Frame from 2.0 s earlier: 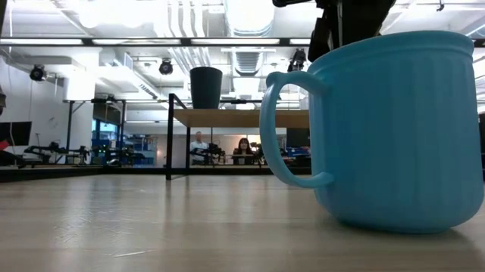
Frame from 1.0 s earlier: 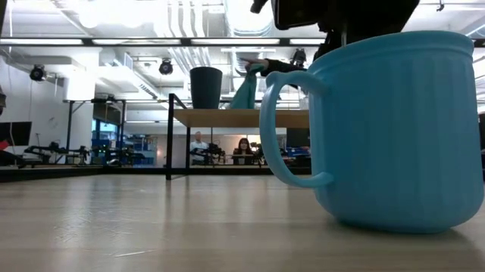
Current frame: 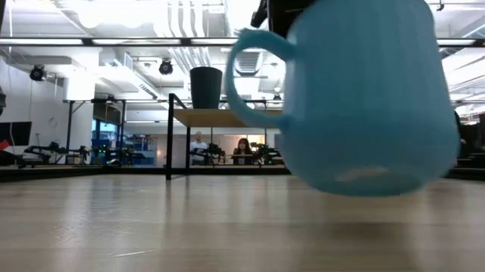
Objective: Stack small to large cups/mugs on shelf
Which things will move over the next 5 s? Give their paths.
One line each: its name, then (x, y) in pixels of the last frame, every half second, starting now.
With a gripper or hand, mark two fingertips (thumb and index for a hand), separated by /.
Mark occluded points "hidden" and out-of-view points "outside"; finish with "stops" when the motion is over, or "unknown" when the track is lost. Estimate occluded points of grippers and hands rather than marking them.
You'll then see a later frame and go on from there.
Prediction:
light blue mug: (356, 95) (298, 37) (273, 11) (272, 49) (266, 77) (264, 83) (263, 89) stops
teal cloth: hidden hidden (398, 88) (417, 98) (425, 104) hidden hidden hidden hidden hidden hidden
green and orange cloths: hidden hidden (423, 128) (457, 134) (475, 139) hidden hidden hidden hidden hidden hidden
human hand on the left: outside outside (390, 85)/(382, 82) (422, 87)/(422, 88) (441, 83)/(447, 87) outside outside outside outside outside outside
human hand on the right: outside outside (429, 113)/(427, 118) (457, 119)/(455, 124) (471, 125)/(469, 129) outside outside outside outside outside outside
robot's right gripper: (315, 124)/(315, 124) (274, 30)/(274, 30) (275, 7)/(275, 7) (278, 46)/(278, 46) (268, 84)/(268, 84) (270, 89)/(271, 89) (267, 89)/(270, 88) (271, 77)/(274, 77) (285, 7)/(290, 11) outside outside

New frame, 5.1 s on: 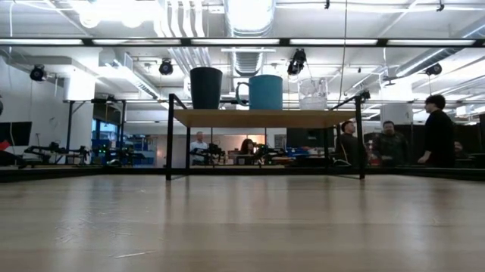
robot's left gripper: outside outside (95, 12)/(91, 2) (102, 27)/(96, 17) (107, 43)/(100, 34) (113, 44)/(104, 35) (115, 51)/(107, 42) (120, 67)/(112, 58) (121, 72)/(114, 64) stops
robot's right gripper: outside outside outside/(346, 5) outside/(360, 7) (369, 36)/(365, 47) (373, 51)/(369, 60) (377, 74)/(373, 80) (377, 73)/(373, 80) (377, 72)/(373, 79) (383, 17)/(378, 27) (388, 2)/(384, 11)

